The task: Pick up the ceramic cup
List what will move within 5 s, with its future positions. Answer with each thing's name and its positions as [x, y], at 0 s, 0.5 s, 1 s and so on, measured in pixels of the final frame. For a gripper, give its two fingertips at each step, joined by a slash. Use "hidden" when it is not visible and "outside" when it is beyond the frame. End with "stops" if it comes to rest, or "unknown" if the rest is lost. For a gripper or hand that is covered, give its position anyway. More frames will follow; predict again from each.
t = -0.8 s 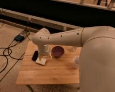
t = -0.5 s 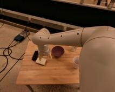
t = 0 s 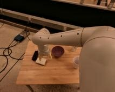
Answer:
robot's right gripper: [41, 61]/[52, 60] [41, 61]/[52, 60] [41, 61]/[52, 60] [41, 61]/[52, 60] [43, 60]/[54, 58] [51, 57]/[62, 57] [58, 58]/[69, 58] [63, 58]/[74, 59] [67, 59]/[78, 60] [68, 60]/[78, 61] [70, 60]/[74, 61]

